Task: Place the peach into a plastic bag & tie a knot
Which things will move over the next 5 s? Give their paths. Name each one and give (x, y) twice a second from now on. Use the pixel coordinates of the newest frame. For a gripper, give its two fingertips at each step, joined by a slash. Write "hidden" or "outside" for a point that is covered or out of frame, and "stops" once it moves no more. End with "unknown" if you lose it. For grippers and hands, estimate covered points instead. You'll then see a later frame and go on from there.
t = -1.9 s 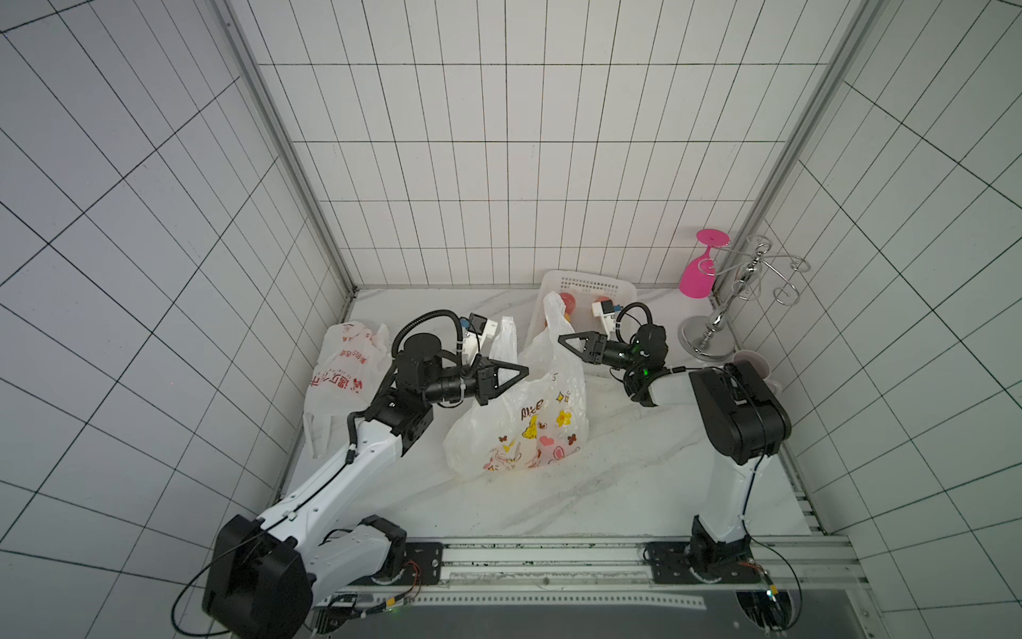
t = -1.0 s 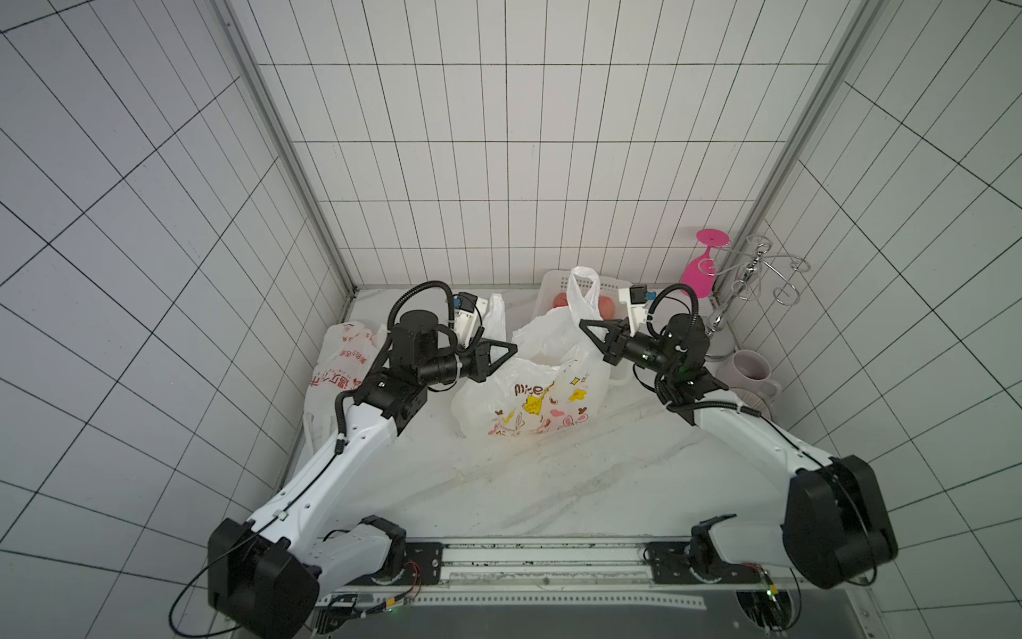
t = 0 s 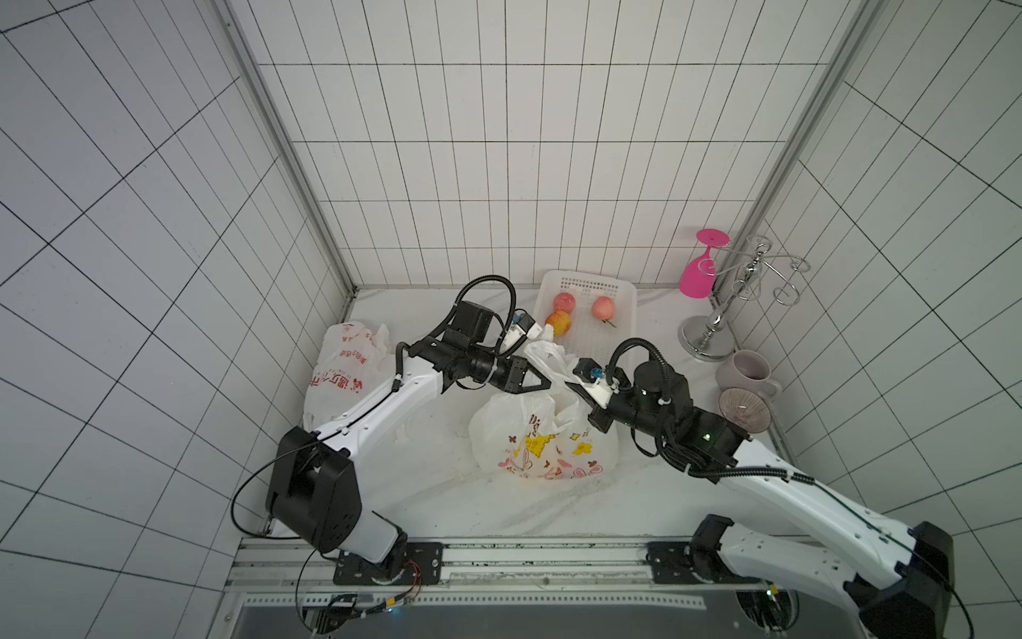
robot's right gripper: (566, 384)/(566, 383) (563, 387)/(563, 386) (556, 394)/(556, 393) (553, 397)/(553, 397) (556, 406)/(566, 386) (570, 373)/(584, 365) (555, 351)/(572, 349) (557, 337)/(561, 337) (555, 329)/(569, 331) (554, 335)/(556, 335) (564, 324)/(565, 324)

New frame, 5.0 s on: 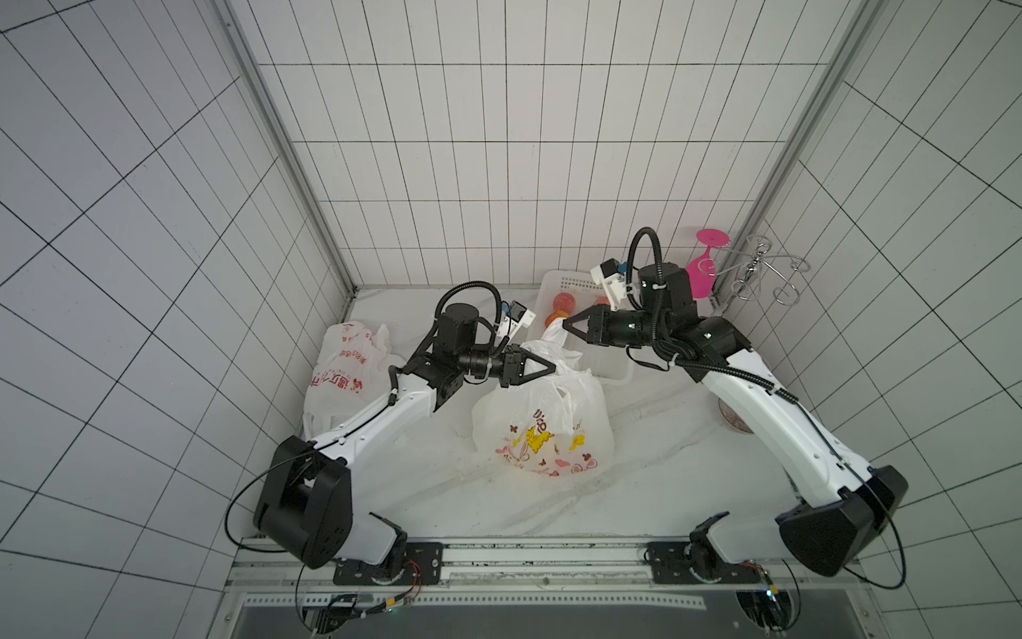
white plastic bag with cartoon print: (543, 415) (537, 404) (537, 405) (537, 407) (536, 405) stops
robot's right gripper: (564, 324)/(565, 324) (575, 325)/(576, 325) (573, 344)/(583, 343) (560, 324)/(573, 330) (560, 325)/(563, 326) (578, 322)/(579, 322) (561, 385)/(561, 384) (560, 378)/(560, 377) (557, 371)/(558, 371) (556, 377)/(556, 376) (554, 379)/(554, 379)

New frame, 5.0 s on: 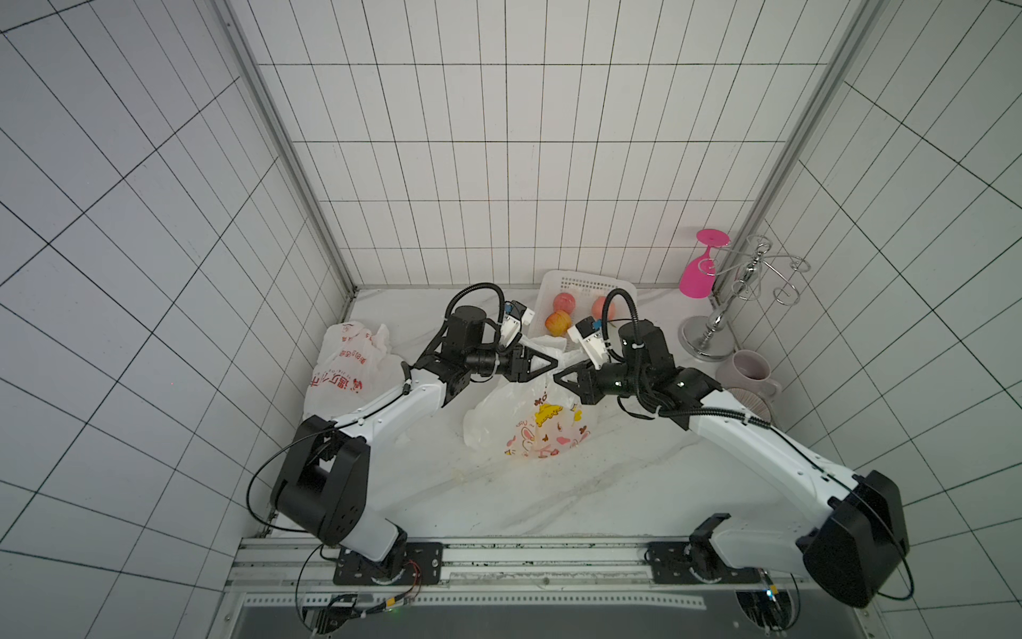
robot's left gripper: (549, 359)/(557, 364) (555, 357)/(555, 357) (551, 358)/(551, 358) (550, 360)/(550, 360) (555, 370)/(555, 370) (555, 372)/(555, 372) (554, 373)/(554, 373) (554, 374)/(554, 374) (552, 372)/(552, 372) (543, 371)/(548, 379) (534, 386)/(540, 392)
robot's right gripper: (554, 379)/(554, 379) (556, 379)/(556, 379) (570, 398)/(580, 391) (567, 384)/(586, 366) (556, 379)/(572, 357) (551, 382)/(565, 359) (550, 395)/(560, 376) (551, 398)/(561, 379) (553, 394)/(560, 383) (559, 386)/(560, 385) (558, 383)/(559, 382)

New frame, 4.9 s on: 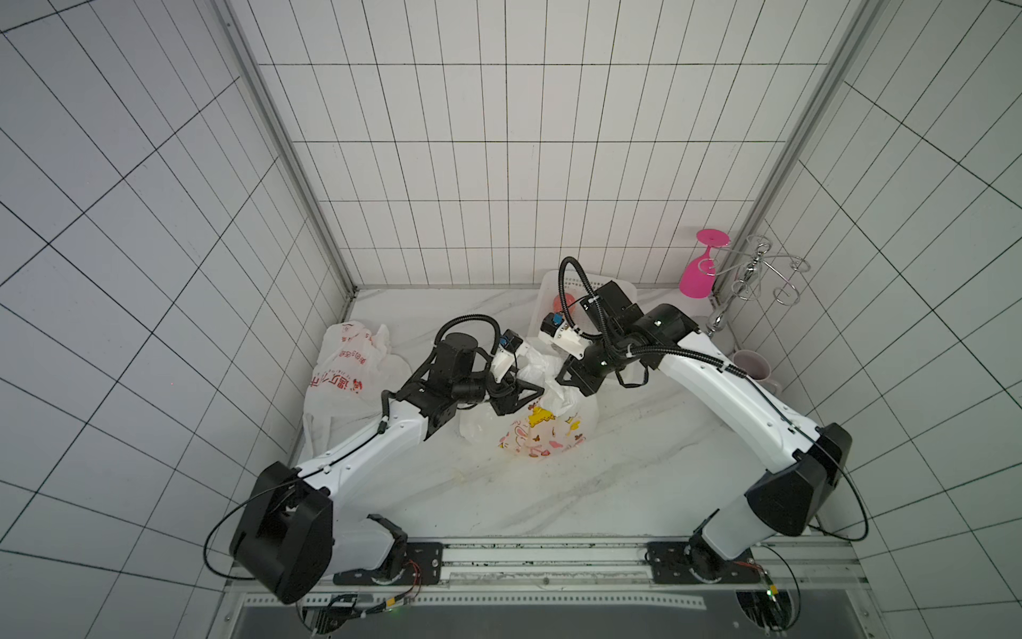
white plastic bag with cartoon print: (529, 403) (533, 401) (532, 414) (526, 416) (528, 420) (532, 423) (532, 425) (530, 425) (527, 428) (526, 437) (514, 430)
robot's left gripper: (534, 380)/(543, 392) (541, 386)/(541, 386) (549, 400)/(551, 403) (515, 340)/(524, 352) (543, 367)/(551, 376) (556, 371)/(562, 381) (564, 375)/(570, 387) (531, 358)/(539, 367) (527, 368)/(534, 374) (530, 362)/(541, 372) (532, 357)/(542, 368)
robot's right gripper: (558, 382)/(559, 381) (571, 361)/(571, 361) (560, 357)/(560, 357) (557, 359)/(558, 359) (550, 351)/(550, 351) (541, 355)/(544, 350) (536, 362)/(543, 352) (537, 357)/(539, 352) (533, 359)/(536, 355) (520, 380)/(524, 370) (520, 367)/(521, 366)

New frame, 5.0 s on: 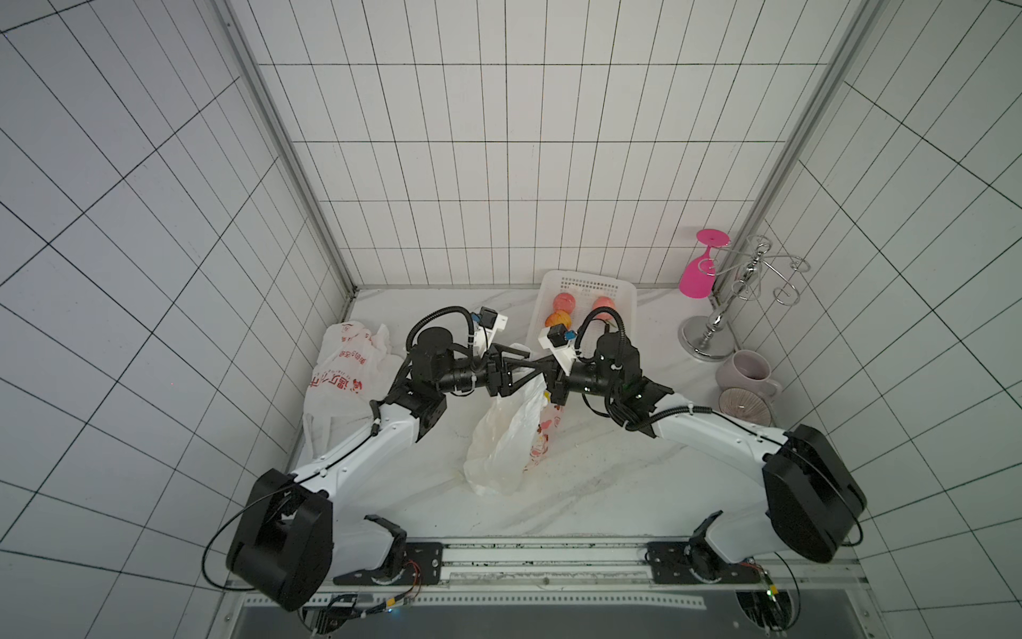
white plastic bag with cartoon print: (514, 430) (506, 419) (506, 422) (506, 430) (504, 435) (494, 423) (492, 421) (504, 419) stops
robot's left gripper: (532, 357)/(542, 368) (507, 360)/(520, 371) (505, 363)/(511, 367) (512, 374)/(519, 382) (520, 375)/(528, 386) (529, 368)/(536, 380) (522, 360)/(529, 376) (505, 336)/(513, 348) (479, 372)/(490, 376) (510, 370)/(516, 372) (523, 364)/(531, 371)
robot's right gripper: (520, 367)/(521, 366) (530, 351)/(530, 351) (527, 358)/(528, 358) (520, 380)/(520, 379) (513, 396)/(515, 383) (510, 369)/(512, 365) (510, 362)/(511, 358) (523, 356)/(523, 355) (523, 358)/(524, 357) (517, 377)/(522, 364) (516, 373)/(522, 359)

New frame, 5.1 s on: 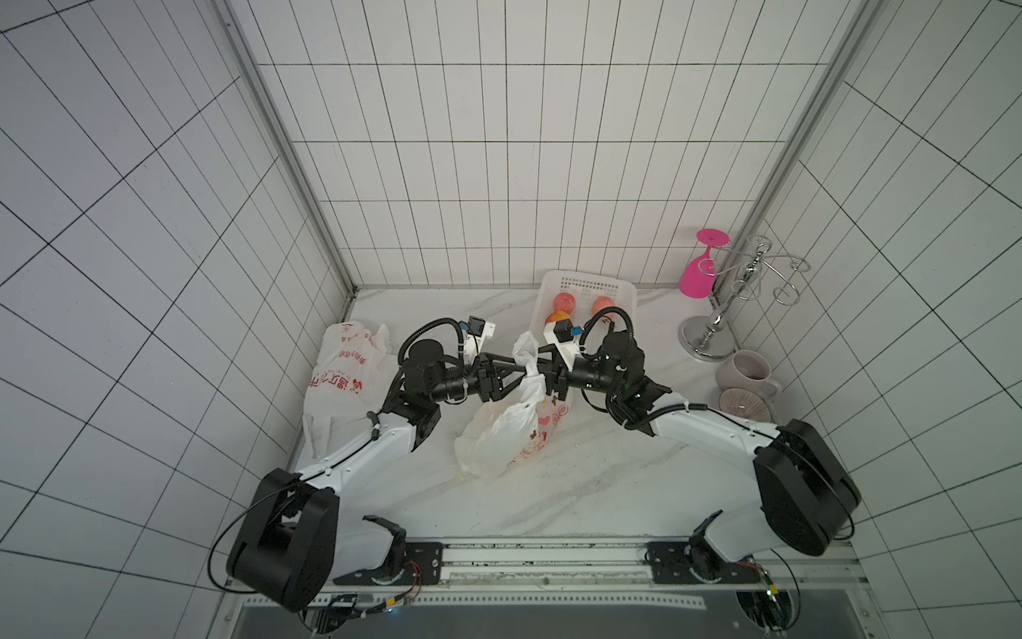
robot's left gripper: (523, 364)/(531, 372) (535, 378)/(543, 388) (528, 375)/(538, 386) (500, 375)/(513, 386) (495, 359)/(502, 366) (508, 364)/(513, 370) (515, 369)/(521, 378) (509, 374)/(518, 385) (510, 375)/(514, 381) stops

